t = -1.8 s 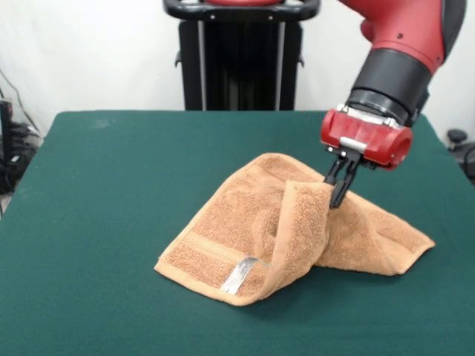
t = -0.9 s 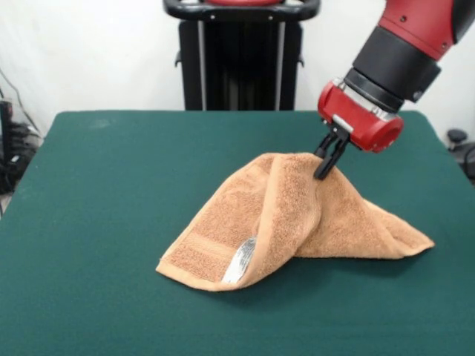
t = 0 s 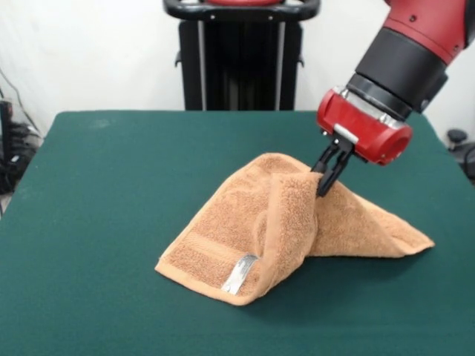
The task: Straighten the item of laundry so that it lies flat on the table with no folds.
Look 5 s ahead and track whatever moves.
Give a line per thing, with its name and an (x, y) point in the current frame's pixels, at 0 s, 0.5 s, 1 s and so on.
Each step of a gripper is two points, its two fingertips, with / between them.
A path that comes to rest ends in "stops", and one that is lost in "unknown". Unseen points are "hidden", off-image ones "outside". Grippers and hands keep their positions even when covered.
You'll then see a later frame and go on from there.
orange towel: (282, 227) (281, 227) (287, 236) stops
gripper: (311, 191)/(311, 191) (316, 196)/(316, 196) (332, 211)/(304, 192) (338, 211)/(307, 195) (340, 204)/(310, 188) (331, 196)/(309, 176) (310, 189)/(292, 169) (297, 192)/(280, 174) (301, 197)/(284, 181) (300, 199)/(281, 185) (299, 199)/(296, 197)

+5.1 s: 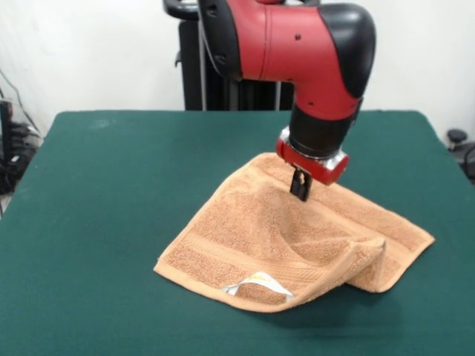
orange towel: (287, 237) (288, 238) (289, 238) (289, 238) (289, 237) (289, 237) (289, 237) (289, 237) (285, 235) (268, 197) (256, 168)
gripper: (299, 199)/(297, 197) (298, 198)/(298, 198) (300, 201)/(281, 189) (301, 201)/(280, 189) (300, 203)/(291, 197) (297, 201)/(297, 201) (297, 201)/(297, 201) (297, 200)/(297, 200) (294, 197)/(294, 197) (268, 164)/(268, 164) (254, 121)/(254, 121)

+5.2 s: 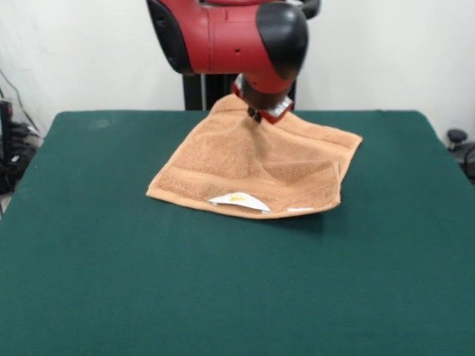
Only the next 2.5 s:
orange towel: (254, 161) (253, 161) (252, 161) (252, 162) (254, 166) (261, 174)
gripper: (254, 117)/(254, 117) (252, 127)/(252, 127) (251, 127)/(251, 127) (252, 127)/(246, 123) (258, 133)/(249, 128) (279, 148)/(265, 142)

